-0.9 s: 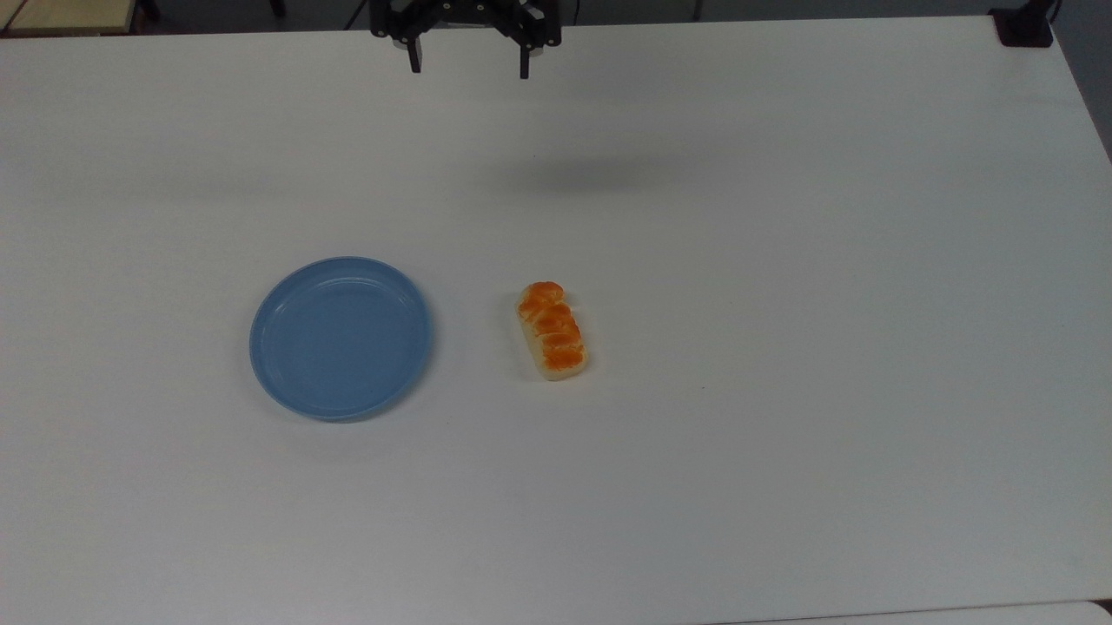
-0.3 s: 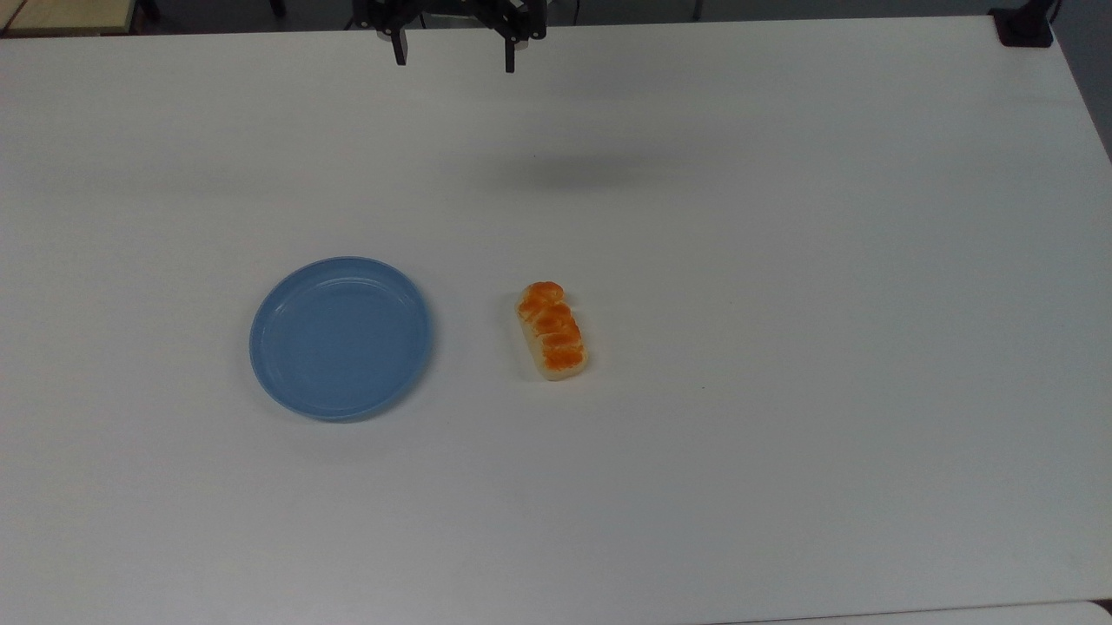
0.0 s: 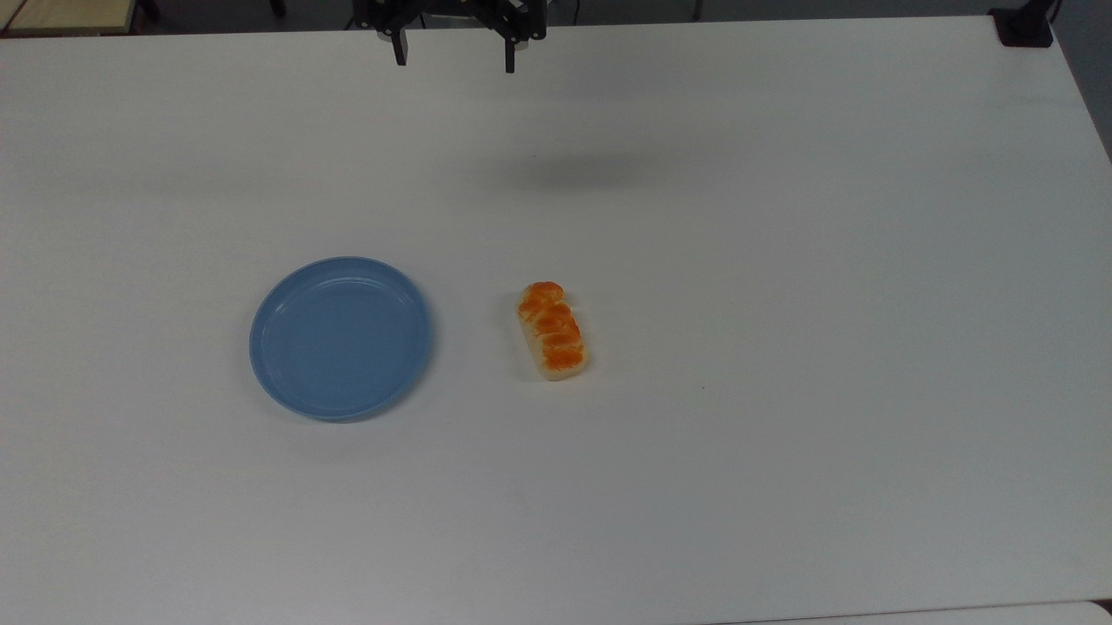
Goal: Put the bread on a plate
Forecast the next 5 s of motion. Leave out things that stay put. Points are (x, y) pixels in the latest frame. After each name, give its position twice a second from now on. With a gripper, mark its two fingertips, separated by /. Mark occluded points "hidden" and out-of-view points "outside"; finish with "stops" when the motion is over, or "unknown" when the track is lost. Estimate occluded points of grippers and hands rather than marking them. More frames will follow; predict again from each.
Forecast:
golden bread loaf: (553, 330) (553, 330) (553, 330) (553, 330) (553, 330) (553, 330) (554, 330) (470, 321) (390, 318) (343, 322) (347, 332)
gripper: (406, 58)/(504, 64) (408, 59)/(506, 66) (419, 89)/(515, 92) (437, 201)/(527, 194) (524, 317)/(599, 302) (524, 334)/(593, 320) (532, 337)/(581, 328) (451, 331)/(504, 325) (349, 317)/(403, 314) (316, 325)/(371, 327) (300, 324)/(381, 327)

